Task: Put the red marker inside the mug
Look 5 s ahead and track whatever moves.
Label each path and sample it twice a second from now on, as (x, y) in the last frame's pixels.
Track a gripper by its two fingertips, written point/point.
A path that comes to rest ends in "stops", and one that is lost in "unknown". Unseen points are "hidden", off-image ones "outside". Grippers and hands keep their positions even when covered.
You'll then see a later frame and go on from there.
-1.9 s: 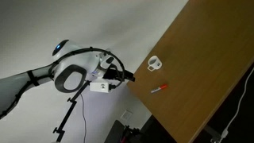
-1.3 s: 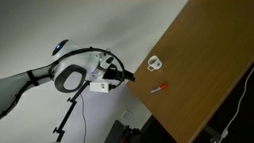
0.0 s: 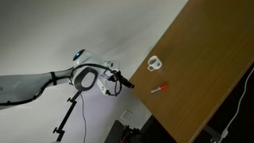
red marker: (160, 89) (160, 89) (160, 89) (160, 89) (160, 89) (160, 89) (159, 89) (159, 89) (159, 88) (154, 87) (151, 86)
gripper: (133, 86)/(126, 80) (142, 88)/(136, 80) (148, 90)/(144, 81) (150, 90)/(145, 82) (153, 91)/(149, 81) (157, 91)/(153, 81) (160, 92)/(157, 83) (161, 90)/(160, 86) (160, 89)/(159, 86) (156, 88)/(155, 86) (153, 86)/(151, 85)

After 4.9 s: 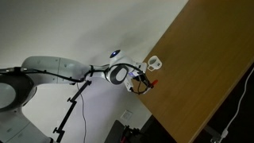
red marker: (151, 87) (149, 83) (148, 79) (149, 76) (150, 76) (152, 74) (155, 72) (149, 69) (144, 68) (140, 66) (136, 65)
gripper: (153, 87)/(151, 85) (152, 84)/(150, 83) (150, 79)/(148, 77) (152, 76)/(149, 75) (152, 76)/(150, 75) (155, 73)/(153, 73) (158, 69)/(155, 69) (152, 67)/(148, 68) (149, 67)/(146, 68) (143, 65)/(141, 66) (137, 62)/(135, 64)

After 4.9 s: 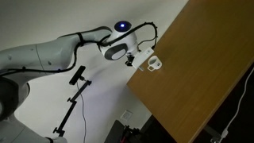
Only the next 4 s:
red marker: (136, 65) (138, 63) (141, 61) (145, 61) (148, 60) (150, 60) (152, 61) (153, 62) hidden
gripper: (138, 63)/(135, 65) (135, 58)/(133, 60) (136, 55)/(135, 57) (140, 54)/(138, 56) (144, 55)/(142, 57) (148, 56)/(146, 58) (149, 56)/(147, 58) (151, 53)/(146, 60) (148, 48)/(141, 56)

